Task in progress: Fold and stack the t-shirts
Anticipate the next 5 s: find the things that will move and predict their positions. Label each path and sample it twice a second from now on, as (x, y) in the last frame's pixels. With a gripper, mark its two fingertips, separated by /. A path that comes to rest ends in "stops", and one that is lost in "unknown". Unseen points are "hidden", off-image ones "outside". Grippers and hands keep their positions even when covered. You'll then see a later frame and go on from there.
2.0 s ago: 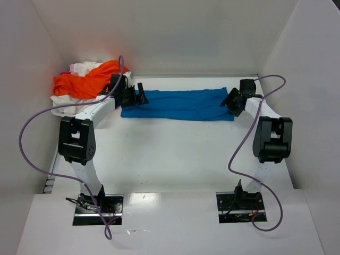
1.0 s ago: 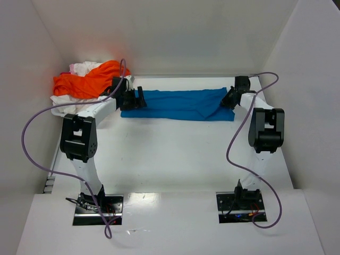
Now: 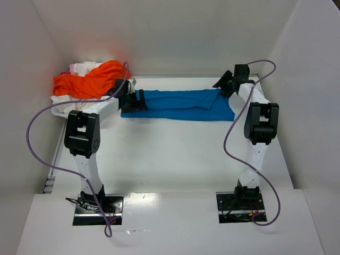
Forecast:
blue t-shirt: (178, 105) (178, 105) (178, 105) (178, 105) (178, 105) (178, 105) (178, 105) (179, 107) (181, 118) (181, 132) (180, 136)
robot's left gripper: (134, 111)/(147, 109) (134, 108)/(147, 106) (134, 109)/(147, 108) (134, 107)/(148, 107) (140, 94)/(152, 103) (135, 92)/(143, 105) (140, 101)/(146, 113) (141, 102)/(147, 115) (160, 125)/(164, 139) (173, 151)/(177, 162) (176, 157)/(181, 166)
robot's right gripper: (213, 87)/(219, 93) (205, 100)/(211, 105) (206, 98)/(206, 98) (202, 88)/(205, 90) (205, 93)/(215, 100) (212, 92)/(224, 102) (214, 93)/(227, 103) (216, 92)/(228, 102) (216, 102)/(229, 112) (215, 108)/(227, 117) (205, 110)/(218, 117)

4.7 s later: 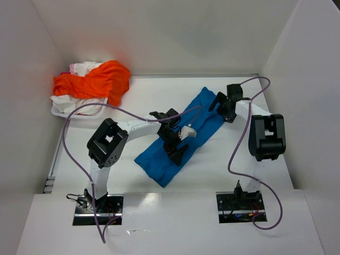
blue t-shirt: (181, 137) (180, 136) (179, 133) (176, 129) stops
robot's left gripper: (175, 156)/(180, 166) (177, 157)/(183, 165) (179, 158)/(185, 165) (182, 160)/(188, 166) (181, 153)/(188, 161) (161, 149)/(174, 154) (155, 163)/(170, 164) (157, 170)/(162, 169) (156, 173)/(158, 173) (151, 172)/(158, 172) (167, 156)/(181, 158)
robot's right gripper: (210, 111)/(222, 119) (201, 106)/(214, 113) (186, 95)/(199, 100) (171, 89)/(184, 94) (170, 91)/(183, 95) (184, 81)/(199, 86) (190, 119)/(205, 124) (192, 126)/(206, 132) (192, 127)/(206, 132) (192, 127)/(207, 133) (196, 128)/(210, 135)

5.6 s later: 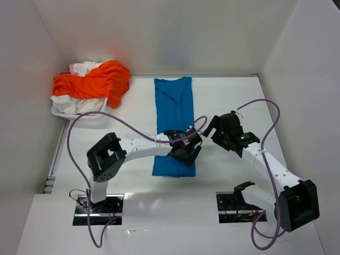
robot's left gripper: (175, 157)/(189, 164) (171, 158)/(178, 162) (157, 166)/(168, 170) (161, 158)/(176, 163) (160, 161)/(174, 166) (153, 166)/(167, 170) (143, 146)/(156, 145) (144, 146)/(157, 147) (143, 145)/(156, 145) (145, 144)/(161, 145) (143, 144)/(160, 145)
robot's right gripper: (204, 133)/(218, 142) (205, 134)/(219, 143) (204, 134)/(218, 143) (202, 135)/(216, 143) (198, 130)/(212, 138) (191, 119)/(205, 127) (176, 110)/(186, 114) (167, 104)/(177, 108) (156, 104)/(166, 107) (170, 93)/(180, 96) (174, 100)/(184, 103)

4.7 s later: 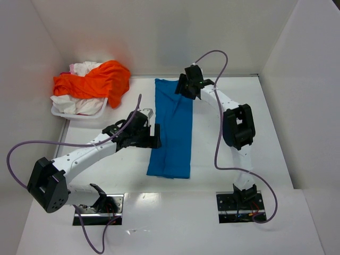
blue t-shirt: (172, 129) (172, 129) (171, 129) (168, 128) (168, 128) (167, 129) (162, 132) stops
robot's left gripper: (144, 143)/(160, 145) (143, 144)/(159, 145) (143, 144)/(159, 146) (143, 145)/(159, 146) (143, 145)/(160, 147) (144, 145)/(160, 147) (144, 146)/(160, 148) (124, 131)/(142, 128) (120, 131)/(137, 126) stops
robot's right gripper: (175, 93)/(185, 96) (173, 102)/(183, 105) (163, 102)/(173, 105) (159, 99)/(169, 102) (164, 95)/(170, 96) (161, 99)/(167, 100) (151, 103)/(153, 104) (154, 107)/(157, 106) (142, 111)/(150, 108) (138, 109)/(146, 107) (153, 81)/(161, 81)

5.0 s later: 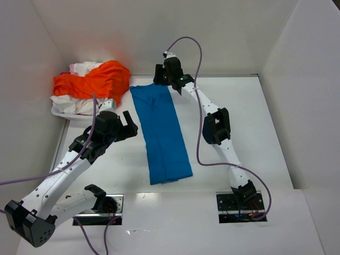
robot's left gripper: (119, 131)/(136, 127) (120, 132)/(137, 127) (119, 132)/(136, 128) (119, 132)/(136, 128) (119, 133)/(136, 128) (118, 133)/(135, 128) (121, 123)/(135, 119) (130, 103)/(130, 103) (131, 100)/(131, 100) (132, 103)/(132, 103) (140, 96)/(140, 96)
robot's right gripper: (153, 81)/(161, 81) (147, 98)/(155, 97) (147, 99)/(152, 98) (148, 100)/(148, 100) (132, 119)/(134, 118) (141, 103)/(150, 102) (155, 80)/(156, 80) (155, 95)/(155, 95) (156, 98)/(156, 98) (161, 100)/(161, 100) (166, 101)/(166, 101)

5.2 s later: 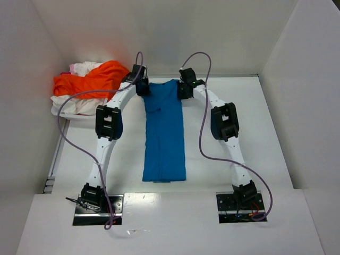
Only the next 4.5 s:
robot's left gripper: (149, 95)/(149, 95) (155, 97)/(158, 97) (138, 92)/(152, 92) (146, 138)/(160, 140) (143, 165)/(156, 163) (141, 169)/(154, 166) (141, 170)/(155, 167) (140, 170)/(154, 167) (141, 172)/(152, 170) (149, 172)/(156, 170)
robot's right gripper: (178, 99)/(178, 99) (184, 97)/(184, 97) (178, 89)/(191, 89) (184, 128)/(198, 129) (183, 154)/(195, 157) (185, 170)/(196, 172) (184, 174)/(192, 176) (181, 176)/(183, 177) (184, 176)/(184, 176) (185, 176)/(185, 176)

